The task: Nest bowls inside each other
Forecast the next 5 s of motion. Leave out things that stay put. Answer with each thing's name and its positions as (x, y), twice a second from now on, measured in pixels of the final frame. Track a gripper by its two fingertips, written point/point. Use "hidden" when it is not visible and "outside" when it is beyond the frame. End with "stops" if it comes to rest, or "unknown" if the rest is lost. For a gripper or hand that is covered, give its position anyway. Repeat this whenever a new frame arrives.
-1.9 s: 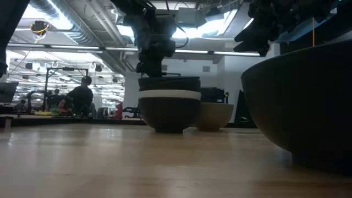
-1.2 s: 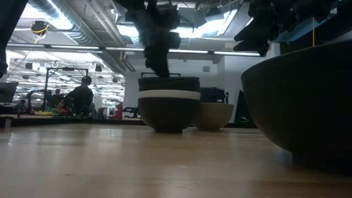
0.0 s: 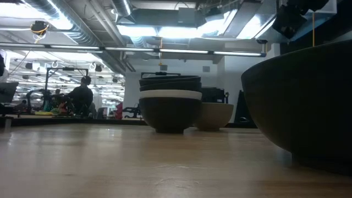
dark bowl: (330, 105) (330, 105) (330, 105) (330, 105) (332, 103) (332, 103) (332, 103) (341, 99) (304, 81) (213, 23) (189, 35)
robot's left gripper: outside (145, 7)/outside (123, 15)/(119, 3) (117, 19)/(111, 6) (116, 21)/(109, 8) (114, 23)/(108, 11) (113, 26)/(106, 14) (112, 27)/(105, 16) stops
robot's right gripper: (290, 6)/(277, 26) (303, 38)/(289, 54) (300, 51)/(287, 72) (304, 86)/(292, 100) (289, 56)/(276, 74) (303, 71)/(290, 82) (333, 99)/(315, 108) (315, 104)/(315, 104) (285, 97)/(284, 97) (211, 42)/(211, 42) (195, 42)/(195, 42)

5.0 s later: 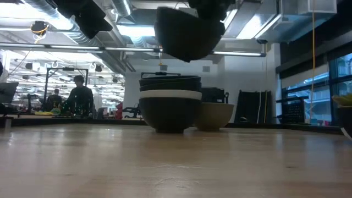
dark bowl: (189, 35) (180, 55) (180, 71) (180, 76) (179, 80) (179, 83) stops
dark bowl: (171, 100) (171, 100) (177, 99) stops
dark bowl: (170, 93) (170, 93) (176, 91) stops
robot's left gripper: (110, 29)/(104, 18) (111, 29)/(105, 18) (113, 31)/(107, 21) (114, 33)/(110, 23) (117, 35)/(114, 29) (116, 35)/(112, 27) (116, 36)/(112, 28) (116, 36)/(112, 28) (113, 40)/(109, 33) stops
robot's right gripper: (195, 42)/(195, 42) (187, 54)/(187, 55) (188, 75)/(188, 75) (187, 73)/(188, 75) (179, 54)/(180, 58) (202, 33)/(203, 39) (219, 73)/(220, 77) (223, 77)/(221, 84) (226, 82)/(221, 85) (227, 101)/(219, 102) (222, 107)/(217, 106)

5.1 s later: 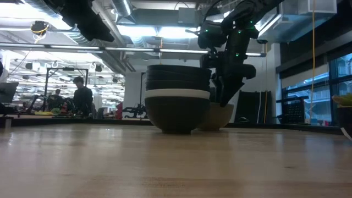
beige bowl: (210, 117) (212, 117) (214, 117) (215, 111) (209, 84) (203, 57) (193, 41) (180, 59) (180, 64) stops
robot's left gripper: (113, 40)/(108, 33) (113, 40)/(108, 33) (113, 40)/(108, 33) (113, 40)/(108, 33) (113, 40)/(108, 33) (113, 40)/(109, 34) (113, 40)/(109, 33) (104, 47)/(99, 40) (104, 48)/(98, 41) (104, 47)/(98, 40) (100, 33)/(94, 25)
robot's right gripper: (221, 107)/(217, 106) (220, 106)/(218, 106) (219, 106)/(218, 106) (220, 106)/(220, 106) (217, 83)/(217, 83) (207, 40)/(207, 40) (200, 14)/(200, 14) (186, 46)/(186, 46) (183, 41)/(181, 46) (181, 2)/(180, 8) (220, 2)/(218, 8)

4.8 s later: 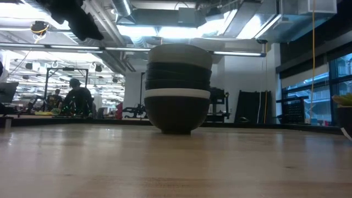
robot's left gripper: (102, 39)/(96, 31) (98, 31)/(92, 23) (92, 38)/(85, 29) (61, 32)/(49, 15) (34, 55)/(13, 39) outside outside outside outside outside outside
robot's right gripper: outside/(204, 1) (238, 16)/(234, 24) (247, 38)/(242, 45) (243, 40)/(240, 46) (240, 42)/(238, 49) (238, 37)/(237, 45) (237, 31)/(235, 39) stops

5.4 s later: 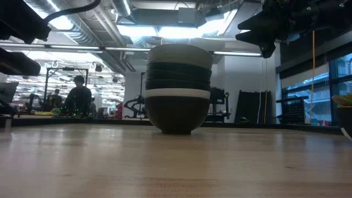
dark bowl: (179, 82) (179, 82) (179, 82) (179, 82) (178, 82) (172, 78) (172, 75) stops
beige bowl: (180, 64) (180, 64) (180, 64) (180, 64) (179, 65) (172, 67) (171, 65) stops
white bowl: hidden hidden hidden (161, 17) (171, 36) (170, 56) (171, 59) stops
dark bowl: (178, 90) (178, 90) (178, 90) (178, 90) (177, 90) (172, 87) stops
robot's left gripper: outside outside (118, 19)/(118, 19) (161, 32)/(161, 32) (167, 58)/(167, 58) (164, 67)/(164, 67) (164, 75)/(164, 75) (161, 77)/(162, 74) (175, 62)/(177, 56) outside outside
robot's right gripper: (237, 29)/(235, 38) (237, 29)/(235, 38) (237, 29)/(235, 38) (238, 28)/(236, 37) (239, 28)/(236, 37) (240, 31)/(237, 40) (240, 32)/(237, 41) (241, 33)/(238, 42) (241, 33)/(238, 42) (254, 10)/(248, 20) (260, 5)/(255, 12)

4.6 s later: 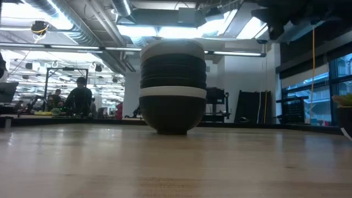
robot's left gripper: outside outside (113, 9)/(108, 1) (103, 47)/(103, 43) (106, 57)/(106, 53) stops
robot's right gripper: (256, 5)/(251, 14) (259, 11)/(255, 18) (254, 28)/(252, 33) (253, 58)/(253, 63) (253, 64)/(254, 68) stops

